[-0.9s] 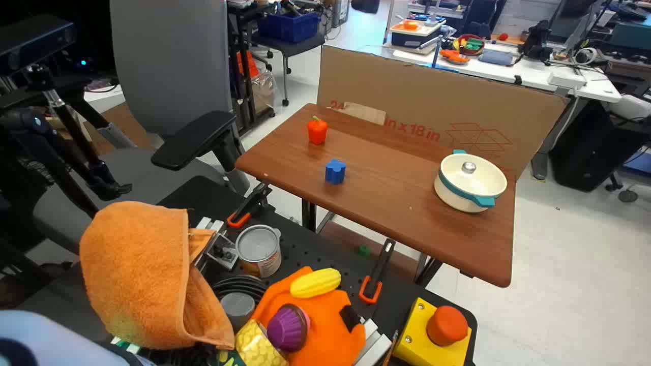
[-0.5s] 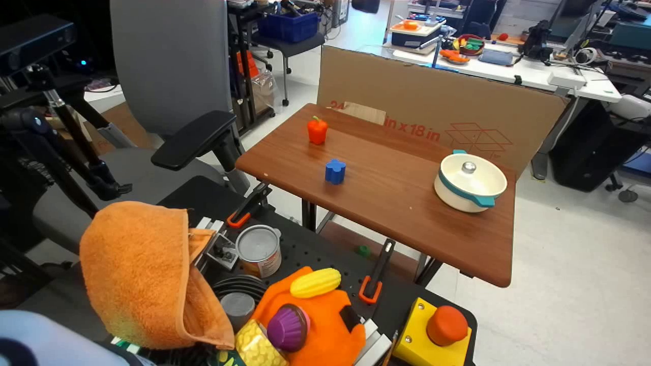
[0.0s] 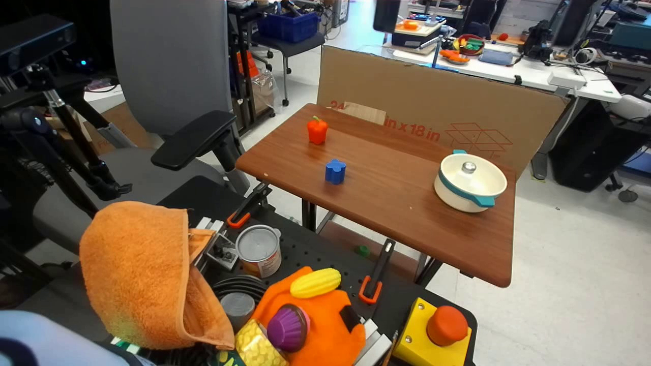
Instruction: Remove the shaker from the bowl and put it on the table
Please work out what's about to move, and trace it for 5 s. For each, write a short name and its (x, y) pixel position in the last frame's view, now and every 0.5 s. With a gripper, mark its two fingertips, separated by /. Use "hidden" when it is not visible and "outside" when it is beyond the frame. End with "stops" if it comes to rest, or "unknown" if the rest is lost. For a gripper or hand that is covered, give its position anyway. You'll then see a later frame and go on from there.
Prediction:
white salt shaker: (464, 179) (464, 179) (464, 179) (464, 179) (464, 179) (464, 179) (464, 179) (469, 174) (448, 172) (425, 170) (402, 168)
gripper: (564, 45)/(397, 33) (587, 104)/(477, 85) (546, 148)/(477, 125) (537, 160)/(480, 138) (520, 169)/(471, 149) (495, 177)/(453, 160) (477, 177)/(460, 169) (481, 171)/(467, 165) (488, 121)/(472, 116) (433, 120)/(418, 114) (415, 157)/(400, 153)

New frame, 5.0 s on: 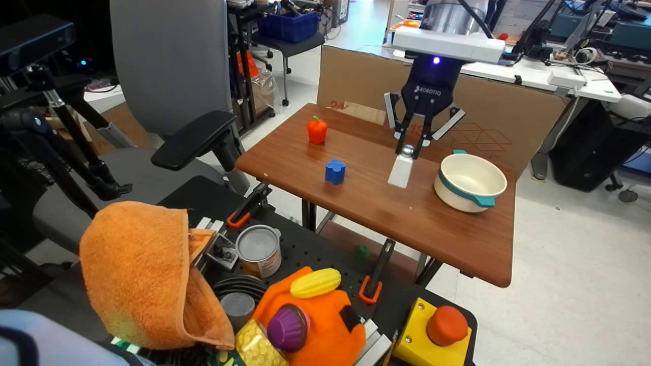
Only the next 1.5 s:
white salt shaker: (402, 168) (401, 177) (400, 185) (399, 191)
gripper: (415, 157)/(400, 153) (410, 180)/(396, 176) (424, 180)/(390, 173) (463, 149)/(409, 133)

